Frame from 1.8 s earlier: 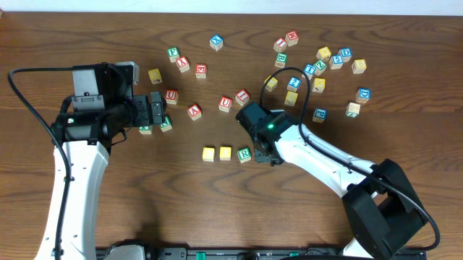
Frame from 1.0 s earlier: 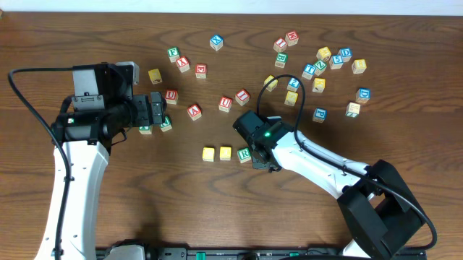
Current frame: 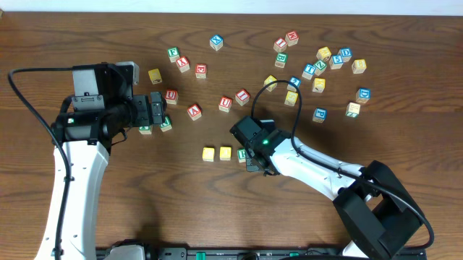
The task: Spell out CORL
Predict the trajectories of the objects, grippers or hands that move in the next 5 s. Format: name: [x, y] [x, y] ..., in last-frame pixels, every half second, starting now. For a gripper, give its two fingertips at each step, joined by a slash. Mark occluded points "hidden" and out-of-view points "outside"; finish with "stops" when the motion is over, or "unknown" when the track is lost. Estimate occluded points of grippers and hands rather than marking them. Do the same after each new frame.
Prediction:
robot's right gripper: [265, 159]/[265, 159] [264, 158]/[264, 158] [264, 159]/[264, 159] [262, 171]/[262, 171] [256, 167]/[256, 167] [257, 163]/[257, 163] [253, 163]/[253, 163] [249, 163]/[249, 163] [247, 163]/[247, 163] [247, 170]/[247, 170] [258, 165]/[258, 165]

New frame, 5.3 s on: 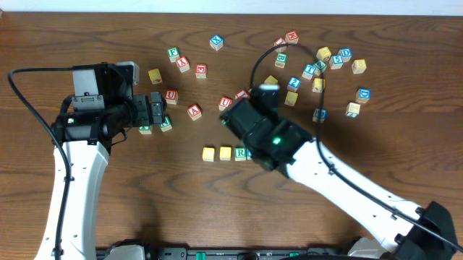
robot's left gripper: [132, 97]/[168, 98] [131, 93]/[168, 94] [151, 104]/[153, 104] [170, 134]/[171, 134] [192, 139]/[193, 139] [200, 146]/[201, 146] [204, 153]/[205, 153] [204, 156]/[205, 156] [206, 154]/[208, 155] [207, 154]/[208, 154] [212, 159]/[213, 159]
robot's right gripper: [265, 120]/[265, 120] [299, 99]/[299, 99] [299, 103]/[299, 103] [294, 105]/[294, 105] stops

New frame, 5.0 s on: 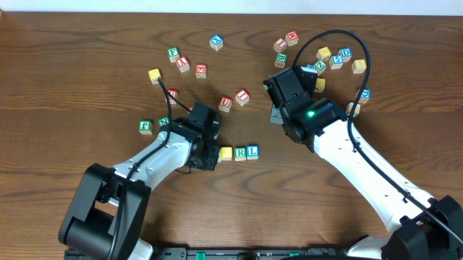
robot's left gripper: [212, 159]/[213, 159] [214, 157]/[215, 157] [215, 154]/[216, 154] [215, 154]/[216, 154] [214, 155]/[216, 155] [215, 156]/[216, 156] [218, 158]/[219, 158] [216, 157]/[217, 157] [204, 150]/[206, 150] [185, 138]/[187, 138] [169, 133]/[191, 135]
robot's right gripper: [293, 105]/[293, 105] [293, 105]/[293, 105] [293, 105]/[293, 105] [293, 105]/[293, 105] [292, 105]/[292, 105] [292, 105]/[292, 105] [292, 105]/[292, 105] [292, 105]/[292, 105] [288, 105]/[288, 105] [259, 116]/[259, 116] [246, 122]/[246, 122]

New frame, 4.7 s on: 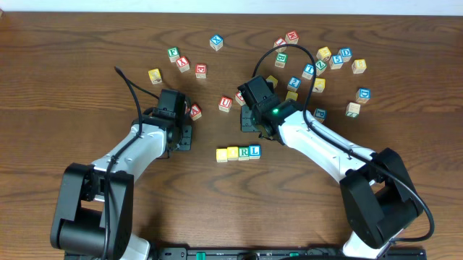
robot's left gripper: [176, 135]/[187, 136] [168, 132]/[191, 135] stops
robot's right gripper: [254, 117]/[254, 117] [240, 125]/[240, 125] [240, 132]/[240, 132] [233, 137]/[233, 137] [234, 139]/[234, 139] [235, 139]/[235, 139] stops

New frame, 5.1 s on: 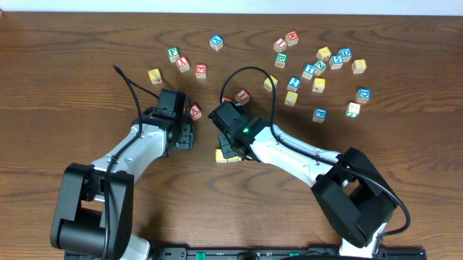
robot's right gripper: [236, 143]/[236, 143] [236, 143]/[236, 143] [237, 144]/[237, 144] [237, 144]/[237, 144] [242, 137]/[242, 137] [246, 138]/[246, 138] [247, 140]/[247, 140] stops

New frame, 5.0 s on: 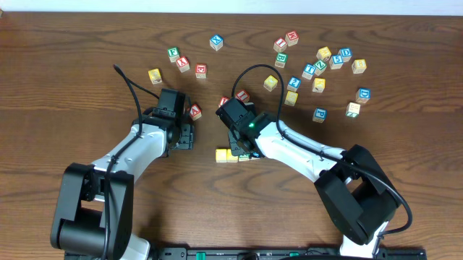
robot's right gripper: [247, 142]/[247, 142] [245, 140]/[245, 140] [244, 143]/[244, 143] [244, 143]/[244, 143] [247, 140]/[247, 140] [249, 142]/[249, 142] [252, 137]/[252, 137] [258, 140]/[258, 140] [259, 141]/[259, 141] [272, 139]/[272, 139] [272, 149]/[272, 149]

